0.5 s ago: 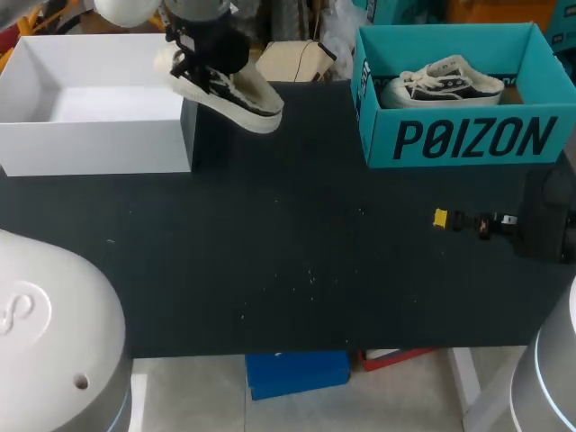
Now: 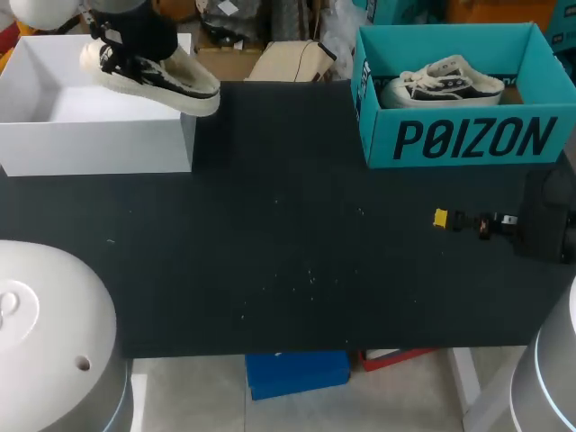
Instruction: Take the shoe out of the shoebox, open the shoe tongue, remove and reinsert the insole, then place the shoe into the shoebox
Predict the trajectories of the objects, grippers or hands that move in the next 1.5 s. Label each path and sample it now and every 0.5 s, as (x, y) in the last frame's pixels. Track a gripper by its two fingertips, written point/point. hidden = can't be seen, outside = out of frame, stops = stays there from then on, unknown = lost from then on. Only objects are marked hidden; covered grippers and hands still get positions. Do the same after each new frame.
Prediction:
black and white sneaker: (151, 75) (101, 67) (98, 83) (105, 104)
robot's left gripper: (140, 80)/(140, 80) (92, 73)/(92, 74) (93, 90)/(92, 91) (101, 114)/(101, 115)

